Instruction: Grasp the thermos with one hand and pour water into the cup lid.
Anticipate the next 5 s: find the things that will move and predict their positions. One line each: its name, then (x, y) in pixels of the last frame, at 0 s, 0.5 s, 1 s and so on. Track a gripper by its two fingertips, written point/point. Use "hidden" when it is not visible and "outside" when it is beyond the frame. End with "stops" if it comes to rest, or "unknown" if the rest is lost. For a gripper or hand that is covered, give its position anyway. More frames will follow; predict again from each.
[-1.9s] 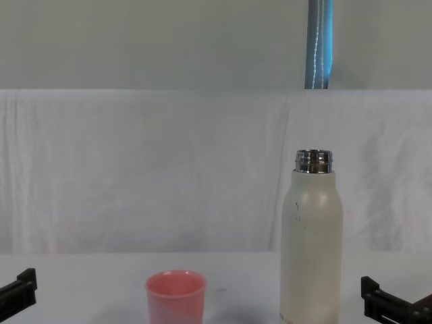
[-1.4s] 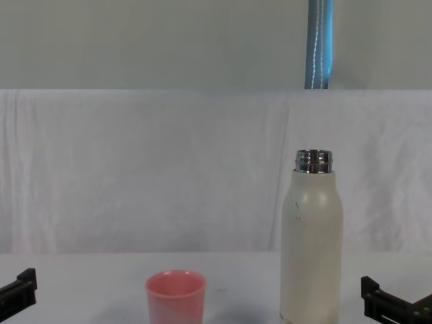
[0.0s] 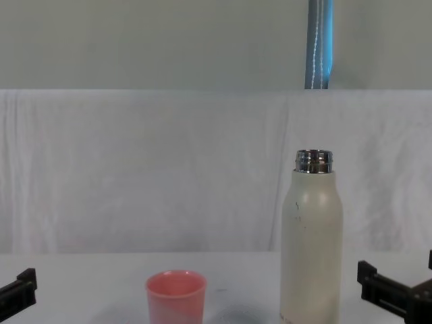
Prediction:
robot's right gripper: (361, 261)/(430, 253) (355, 233)/(417, 229) (334, 225)/(389, 216) (316, 218)/(368, 207) (304, 214)/(355, 205) (288, 215)/(338, 207) (286, 219)/(335, 210) (284, 222)/(333, 212) (277, 226)/(326, 217) (279, 228)/(329, 220) (280, 228)/(327, 221)

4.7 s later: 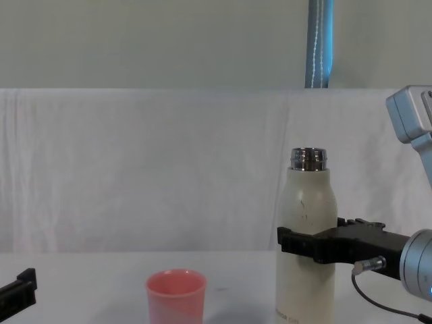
cream thermos bottle: (306, 245) (306, 245) (306, 242) (305, 230) (307, 209) (299, 200) (289, 206) (288, 217) (288, 219) (289, 218) (285, 220)
robot's right gripper: (279, 228)/(329, 220) (280, 228)/(327, 220) (280, 228)/(327, 220) (279, 222)/(326, 214) (279, 188)/(325, 170) (272, 201)/(309, 162) (260, 221)/(288, 170) (261, 235)/(286, 182) (262, 236)/(287, 183) (264, 236)/(288, 183) (265, 239)/(281, 183)

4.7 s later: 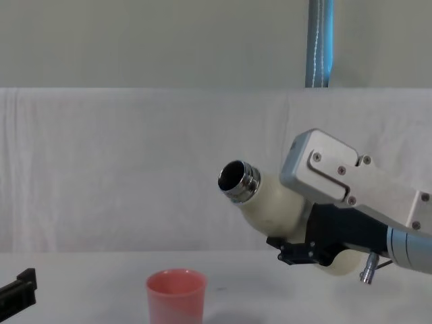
cream thermos bottle: (290, 218) (282, 221) (274, 224) (267, 227) stops
robot's right gripper: (266, 236)/(289, 183) (261, 241)/(274, 184) (253, 249)/(260, 191) (251, 253)/(254, 196) (251, 257)/(252, 200) (249, 256)/(250, 200) (250, 254)/(249, 198) stops

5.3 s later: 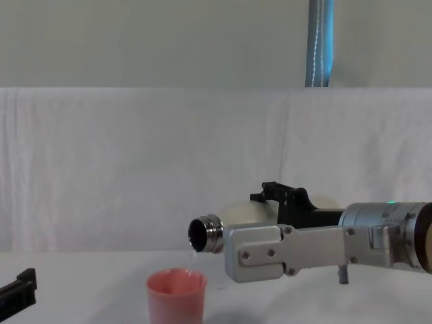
cream thermos bottle: (268, 228) (268, 228) (266, 228) (268, 224) (275, 217) (285, 211) (293, 216) (311, 219) (335, 222) (333, 221) (344, 224)
robot's right gripper: (253, 253)/(251, 198) (253, 253)/(250, 198) (250, 254)/(248, 198) (250, 256)/(252, 199) (252, 239)/(267, 184) (260, 227)/(285, 176) (265, 224)/(296, 180) (281, 217)/(319, 185) (307, 209)/(350, 188) (305, 202)/(351, 188) (318, 203)/(366, 190)

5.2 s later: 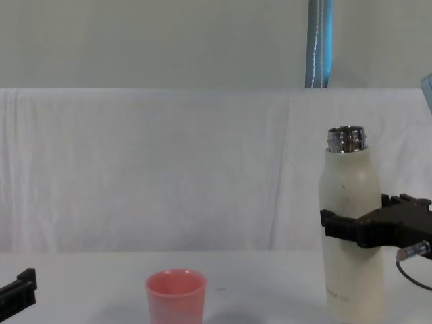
cream thermos bottle: (352, 227) (347, 236) (340, 238) (333, 239) (326, 241) (329, 243) (332, 244) stops
robot's right gripper: (323, 210)/(372, 196) (319, 218)/(369, 208) (311, 218)/(360, 210) (302, 220)/(351, 212) (299, 221)/(347, 212) (303, 222)/(351, 215) (306, 223)/(354, 216) (305, 223)/(355, 216) stops

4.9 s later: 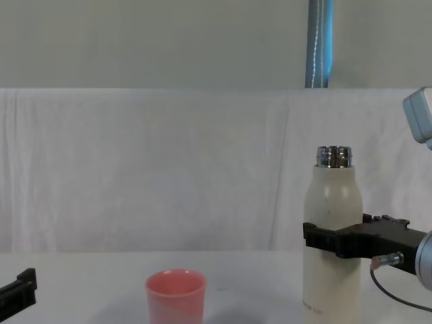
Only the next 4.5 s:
robot's right gripper: (306, 224)/(356, 217) (308, 225)/(359, 222) (311, 230)/(362, 227) (328, 237)/(380, 234) (349, 228)/(404, 230) (365, 223)/(427, 223) (361, 242)/(425, 231) (354, 253)/(418, 243) (351, 269)/(414, 258) (339, 274)/(402, 264)

